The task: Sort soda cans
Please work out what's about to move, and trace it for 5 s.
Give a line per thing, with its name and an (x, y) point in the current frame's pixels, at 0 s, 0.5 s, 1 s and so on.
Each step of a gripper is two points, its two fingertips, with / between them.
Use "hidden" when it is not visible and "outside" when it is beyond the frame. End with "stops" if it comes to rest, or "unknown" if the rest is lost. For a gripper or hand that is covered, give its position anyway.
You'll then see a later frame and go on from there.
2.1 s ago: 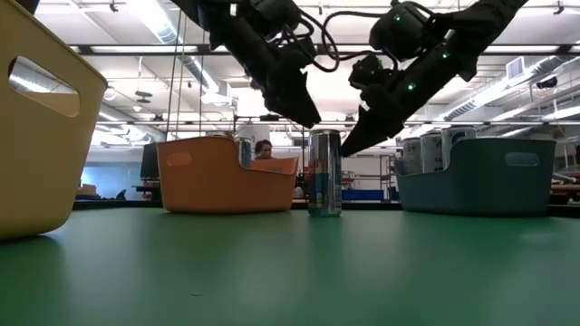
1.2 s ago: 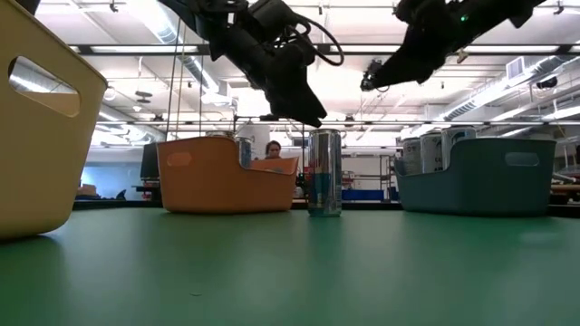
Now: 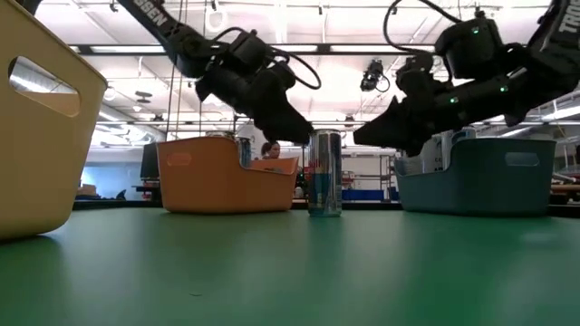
slim silver and blue can: (324, 173) (324, 174) (324, 174) (324, 171) (314, 148) (291, 121) (281, 142) (273, 153) (269, 148) (266, 147) (266, 160)
robot's left gripper: (313, 140)/(312, 129) (314, 147)/(313, 137) (327, 154)/(328, 142) (329, 149)/(330, 140) (326, 110)/(328, 101) (287, 101)/(297, 97) (265, 128)/(276, 122) (271, 137)/(283, 132) (273, 118)/(284, 113) (262, 132)/(272, 126) (259, 144)/(269, 139)
robot's right gripper: (353, 136)/(355, 140) (332, 160)/(334, 162) (332, 161)/(334, 162) (332, 160)/(333, 161) (332, 136)/(333, 138) (335, 123)/(336, 125) stops

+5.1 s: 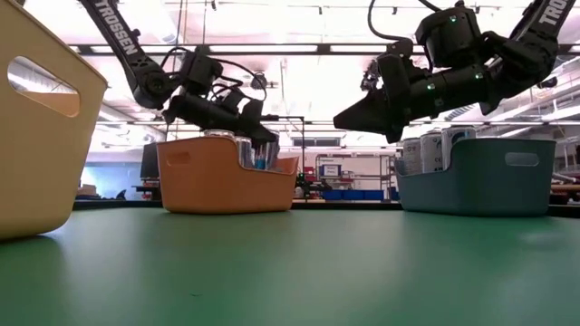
orange plastic basket: (227, 176) (229, 176) (229, 176) (229, 176) (229, 176) (229, 176) (229, 176) (229, 176) (230, 175) (242, 169) (268, 167)
green and silver can: (220, 170) (220, 170) (220, 170) (220, 170) (220, 170) (220, 170) (220, 170) (220, 170) (223, 168) (249, 159) (281, 156)
green and silver can: (238, 173) (239, 173) (240, 173) (240, 173) (239, 173) (239, 173) (238, 173) (238, 173) (240, 172) (272, 163) (307, 160)
robot's left gripper: (261, 144)/(272, 139) (270, 149)/(281, 142) (268, 151)/(282, 143) (269, 150)/(283, 142) (263, 138)/(271, 133) (233, 136)/(233, 136) (222, 137)/(222, 137) (223, 124)/(223, 124) stops
robot's right gripper: (334, 121)/(335, 123) (334, 120)/(335, 123) (334, 120)/(335, 123) (334, 120)/(335, 123) (332, 119)/(333, 121) (317, 109)/(320, 110) (301, 127)/(306, 130) (283, 158)/(292, 161) (292, 164)/(293, 164) (311, 162)/(311, 162) (342, 166)/(342, 166)

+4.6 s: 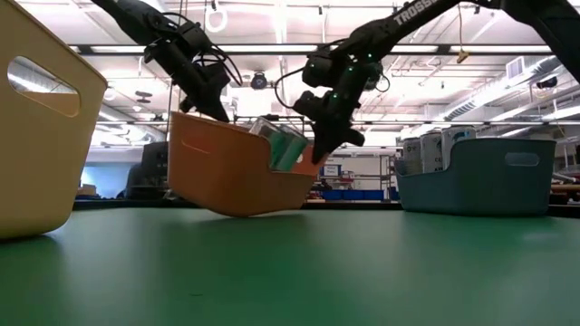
orange plastic basket: (245, 168) (274, 167) (299, 165) (295, 168) (288, 169) stops
green and silver can: (255, 158) (288, 156) (301, 153) (302, 155) (266, 164) stops
green and silver can: (278, 161) (314, 160) (333, 158) (333, 160) (301, 166) stops
robot's left gripper: (227, 122)/(227, 122) (227, 123)/(227, 123) (240, 117)/(240, 117) stops
robot's right gripper: (313, 161)/(313, 161) (346, 167)/(347, 167) (379, 166)/(380, 166) (371, 168)/(373, 169) (362, 169)/(366, 171) (355, 157)/(362, 159) (351, 127)/(355, 130) (347, 121)/(343, 124) (332, 114)/(328, 119) (326, 128)/(321, 131) (334, 150)/(322, 156)

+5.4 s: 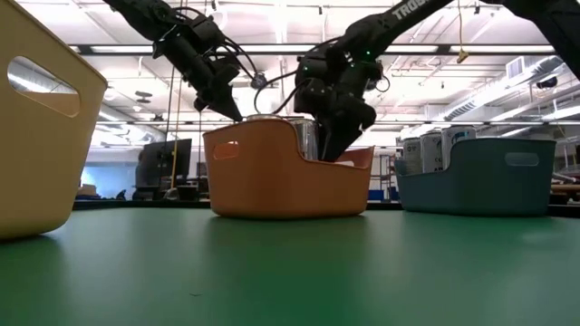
slim silver and blue can: hidden hidden hidden hidden (308, 142) (304, 111) (319, 102) (316, 124) stops
robot's left gripper: (241, 120)/(241, 120) (242, 119)/(242, 119) (242, 119)/(242, 119) (242, 119)/(242, 119) (246, 115)/(246, 115) (261, 97)/(261, 97) (286, 96)/(286, 96) (305, 119)/(305, 119) (314, 118)/(314, 118) stops
robot's right gripper: (323, 165)/(311, 171) (319, 187)/(310, 189) (316, 187)/(312, 190) (312, 199)/(308, 201) (297, 148)/(297, 148) (297, 102)/(299, 105) (316, 90)/(319, 96) (313, 111)/(318, 118) (312, 110)/(318, 118) stops

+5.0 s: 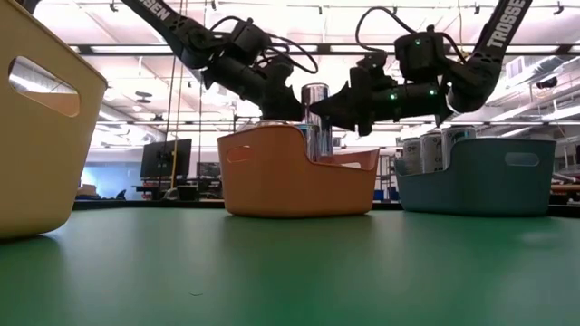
slim silver and blue can: (317, 123) (337, 131) (339, 137) (330, 169) (331, 173) (332, 173) (336, 173) stops
robot's left gripper: (319, 118)/(319, 118) (320, 112)/(320, 112) (323, 105)/(323, 105) (324, 102)/(324, 102) (322, 106)/(322, 106) (322, 105)/(323, 105) (328, 86)/(328, 86) (317, 56)/(317, 56) (274, 49)/(274, 49) (259, 54)/(259, 54) (260, 51)/(260, 51)
robot's right gripper: (311, 107)/(317, 115) (330, 116)/(337, 123) (332, 116)/(344, 123) (318, 150)/(332, 153) (315, 151)/(333, 155) (315, 151)/(334, 155) (331, 131)/(349, 135) (344, 116)/(360, 121) (342, 104)/(353, 110) (329, 81)/(336, 88) (330, 80)/(331, 82)

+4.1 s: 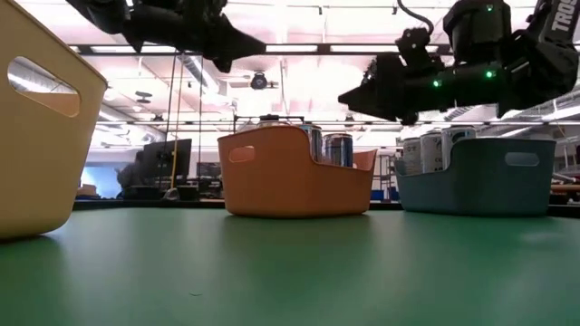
robot's left gripper: (267, 49)/(267, 49) (260, 59)/(260, 59) (258, 54)/(258, 54) (244, 66)/(244, 66) (228, 84)/(228, 84) (228, 84)/(228, 84) (228, 83)/(228, 83) (228, 83)/(228, 83) (223, 89)/(223, 89) stops
robot's right gripper: (339, 100)/(349, 106) (329, 79)/(335, 86) (329, 80)/(330, 81) (325, 82)/(325, 82) (300, 76)/(301, 78) (334, 55)/(333, 60) (369, 56)/(365, 64) (394, 61)/(388, 71) (446, 4)/(429, 31) outside outside

